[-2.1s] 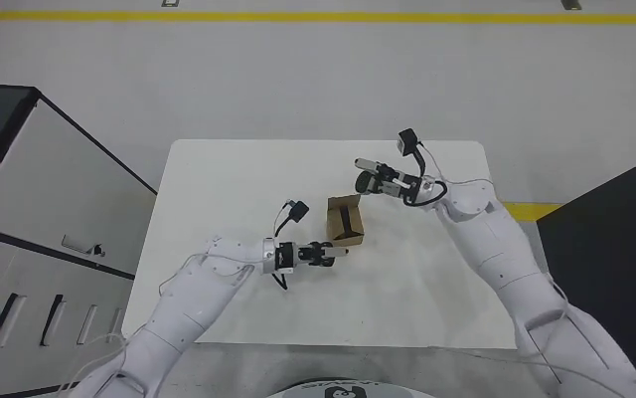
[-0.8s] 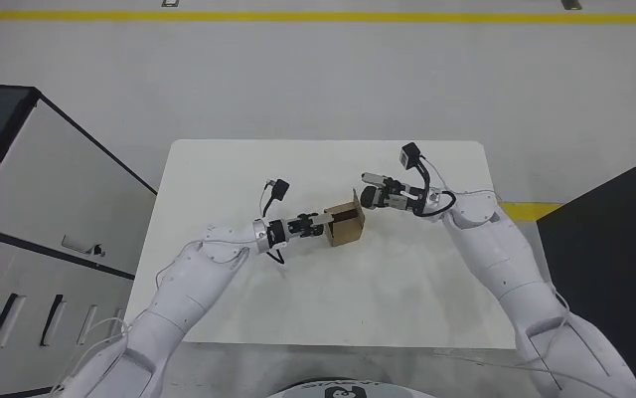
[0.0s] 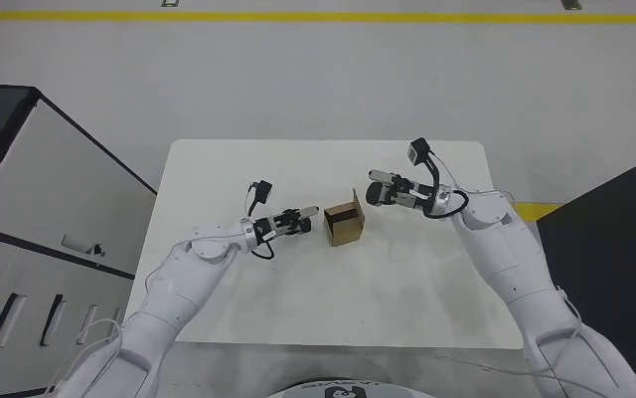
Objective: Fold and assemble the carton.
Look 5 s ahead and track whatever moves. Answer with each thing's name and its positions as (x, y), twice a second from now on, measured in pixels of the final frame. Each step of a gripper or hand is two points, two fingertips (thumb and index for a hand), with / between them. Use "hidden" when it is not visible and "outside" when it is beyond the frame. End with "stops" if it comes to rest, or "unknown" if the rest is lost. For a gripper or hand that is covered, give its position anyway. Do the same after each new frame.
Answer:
robot's left gripper: (308, 222)/(317, 209) (321, 224)/(321, 224) (326, 226)/(326, 226) stops
robot's right gripper: (369, 173)/(368, 195) (369, 173)/(368, 195) (369, 173)/(368, 195) (369, 173)/(368, 195) (356, 183)/(384, 190) (352, 189)/(383, 192) (360, 190)/(391, 192) (364, 198)/(385, 198) (354, 206)/(367, 202) (353, 211)/(359, 208) (351, 214)/(353, 212)

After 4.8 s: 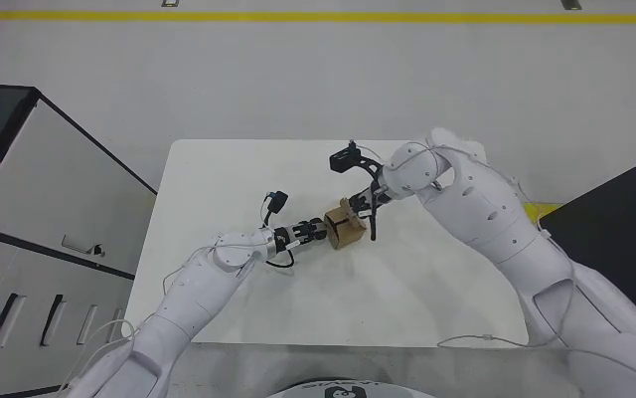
small brown cardboard carton: (345, 225) (346, 223) (348, 221) (349, 219) (350, 217) stops
right robot hand: (342, 207)/(357, 207) (341, 211)/(353, 208) (340, 215)/(350, 210) (340, 216)/(349, 210) (341, 218)/(349, 209) (341, 219)/(349, 209) (342, 219)/(350, 208) (343, 219)/(351, 208) (342, 220)/(350, 209) (342, 219)/(350, 209) (341, 212)/(349, 205)

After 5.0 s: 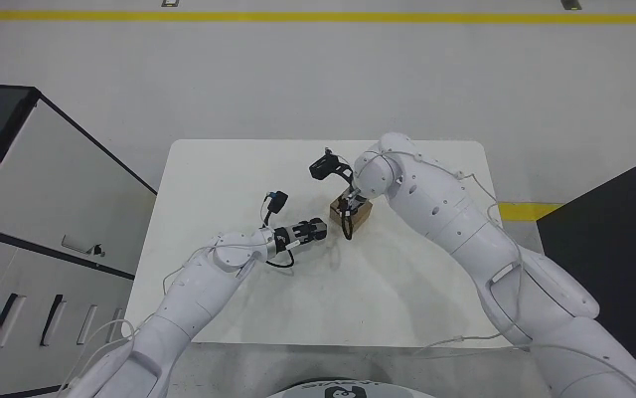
robot's right gripper: (341, 213)/(347, 208) (345, 212)/(345, 212) (343, 210)/(344, 210) (343, 201)/(343, 201) (343, 208)/(344, 208) (343, 209)/(343, 209) (341, 210)/(341, 210) (341, 210)/(342, 210) (335, 197)/(351, 195) (355, 174)/(373, 185) (392, 174)/(389, 188)

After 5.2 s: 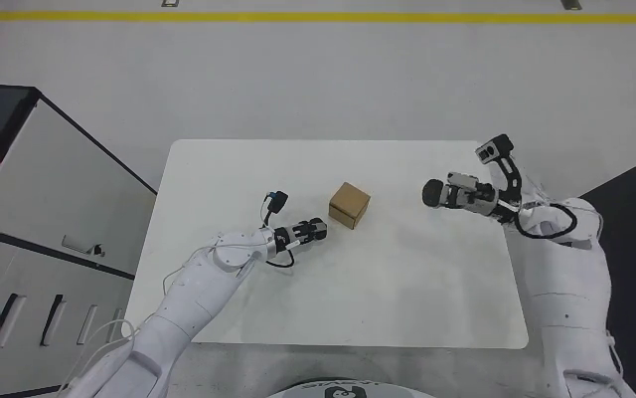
robot's left gripper: (327, 226)/(327, 226) (324, 228)/(329, 224) (326, 223)/(344, 223) (313, 217)/(345, 229) (310, 208)/(356, 231) (309, 207)/(355, 231) (314, 208)/(358, 233) (320, 205)/(365, 229) (330, 203)/(361, 219) (332, 203)/(357, 215) (332, 201)/(358, 214)
robot's right gripper: (449, 176)/(422, 194) (481, 181)/(439, 199) stops

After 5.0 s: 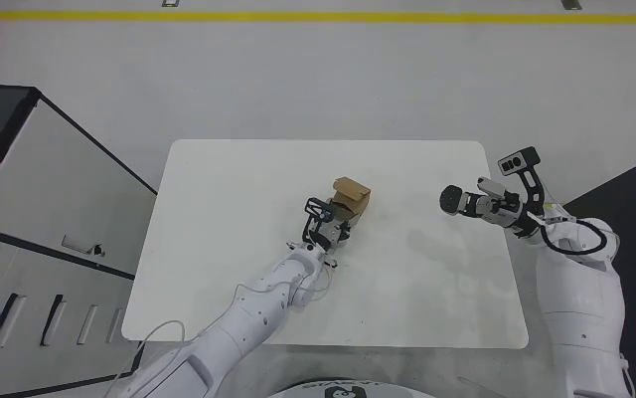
robot's left gripper: (332, 201)/(358, 214) (334, 200)/(360, 214) (337, 200)/(362, 215) (339, 202)/(365, 218) (341, 207)/(365, 224) (331, 205)/(370, 232) (325, 205)/(367, 232) (321, 205)/(364, 232) (320, 207)/(362, 234) stops
robot's right gripper: (481, 181)/(439, 199) (481, 181)/(439, 199) (481, 181)/(439, 199) (481, 181)/(439, 199) (481, 181)/(439, 199) (481, 181)/(439, 199) (452, 183)/(423, 201) (396, 180)/(399, 180) (380, 193)/(397, 179) (359, 198)/(382, 174) (351, 204)/(374, 177)

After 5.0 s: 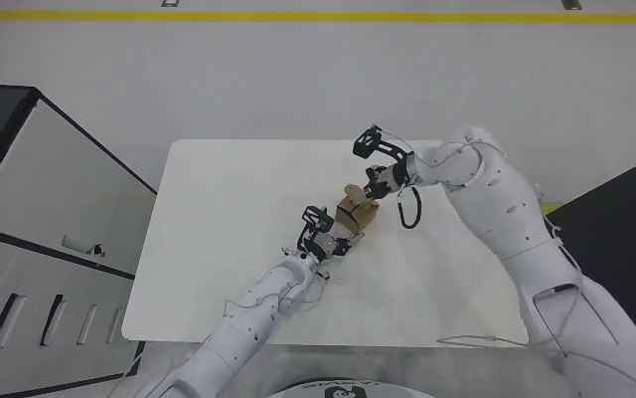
small brown cardboard carton: (357, 210) (357, 210) (358, 211) (361, 208) (362, 206) (363, 205) (364, 204) (365, 202) stops
robot's right gripper: (351, 204)/(374, 177) (352, 200)/(363, 185) (355, 202)/(359, 195) (356, 202)/(356, 202) (354, 210)/(362, 189) (360, 208)/(365, 192) (359, 207)/(365, 188) (363, 203)/(367, 189) (364, 199)/(365, 196) stops

